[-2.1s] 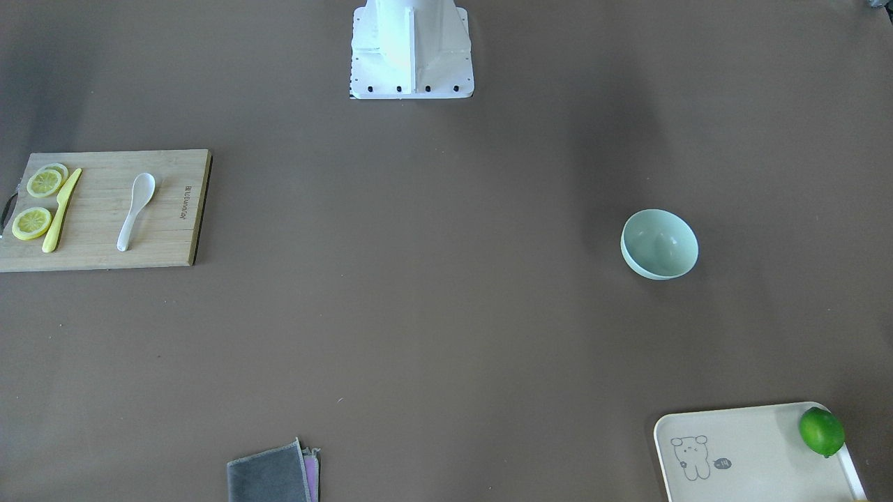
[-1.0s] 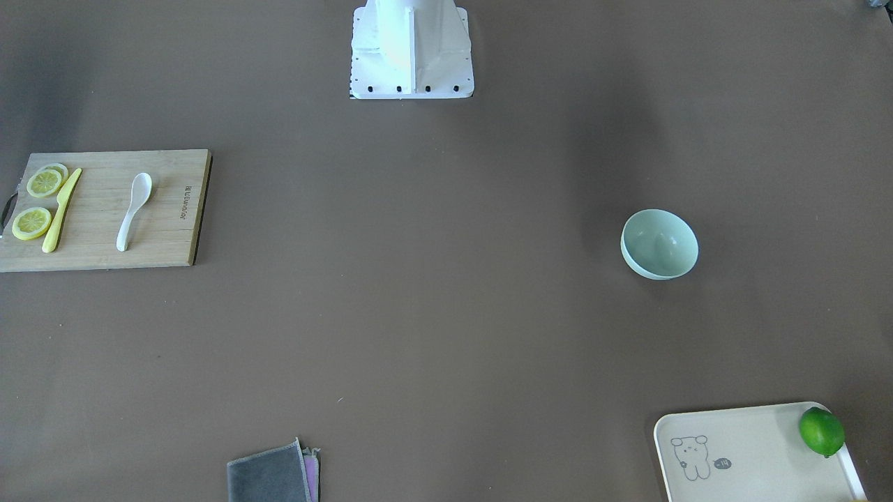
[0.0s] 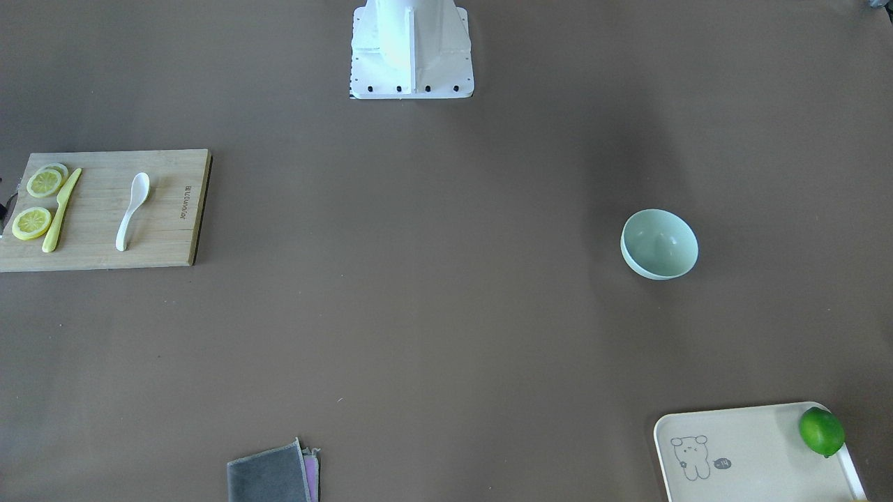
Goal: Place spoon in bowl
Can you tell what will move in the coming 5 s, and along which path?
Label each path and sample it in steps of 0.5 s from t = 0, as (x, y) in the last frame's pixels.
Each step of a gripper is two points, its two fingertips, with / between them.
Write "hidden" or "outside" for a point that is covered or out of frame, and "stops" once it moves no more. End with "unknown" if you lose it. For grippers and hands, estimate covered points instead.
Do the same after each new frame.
light green bowl: (659, 244) (659, 244) (651, 245) (643, 247) (608, 246) (531, 239) (473, 230) (422, 220) (412, 218) stops
robot's left gripper: outside/(890, 180) (794, 231)/(748, 216) (722, 261)/(683, 252) (683, 262)/(672, 259) (647, 259)/(645, 258) (552, 249)/(550, 249) (466, 220)/(464, 220) (479, 216)/(445, 212) (634, 227)/(587, 218) (731, 224)/(682, 213) (739, 224)/(689, 211)
robot's right gripper: (21, 225)/outside (97, 226)/(41, 233) (136, 222)/(87, 222) (149, 223)/(101, 220) (153, 222)/(105, 220) (154, 221)/(106, 219) (155, 220)/(105, 218) (157, 218)/(107, 216) (146, 213)/(97, 212) (140, 213)/(106, 211) (144, 216)/(115, 213)

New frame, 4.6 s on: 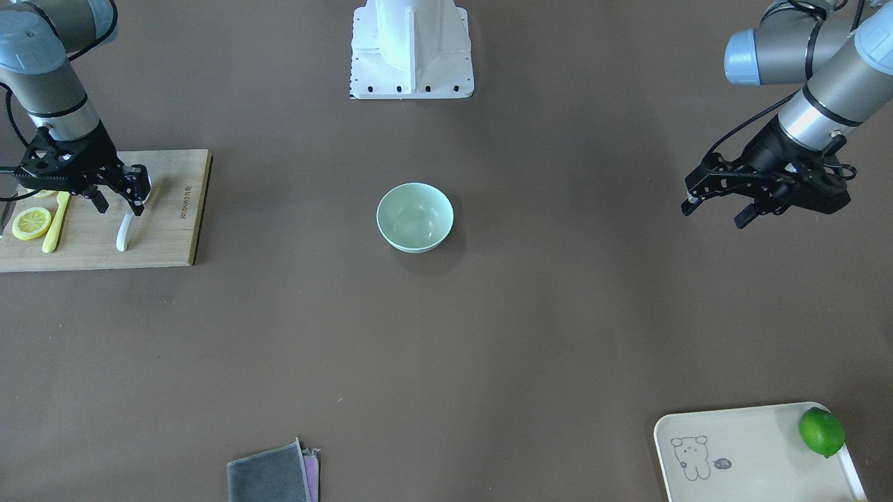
white spoon: (134, 208) (135, 207) (135, 207) (176, 207) (257, 207) (339, 208) (392, 215) (402, 227) stops
robot's left gripper: (735, 224)/(686, 212) (739, 224)/(689, 211) (739, 224)/(689, 212) (739, 224)/(689, 213) (738, 224)/(689, 213) (736, 223)/(687, 212) (734, 224)/(686, 212) (735, 224)/(687, 212) (824, 219)/(771, 205) outside outside
robot's right gripper: (141, 214)/(108, 212) (143, 217)/(115, 214) (143, 223)/(128, 222) (149, 218)/(140, 218) (238, 215)/(229, 213) (359, 213)/(351, 210) (398, 222)/(379, 215) (382, 213)/(330, 199) (246, 212)/(182, 211) (35, 193)/outside outside

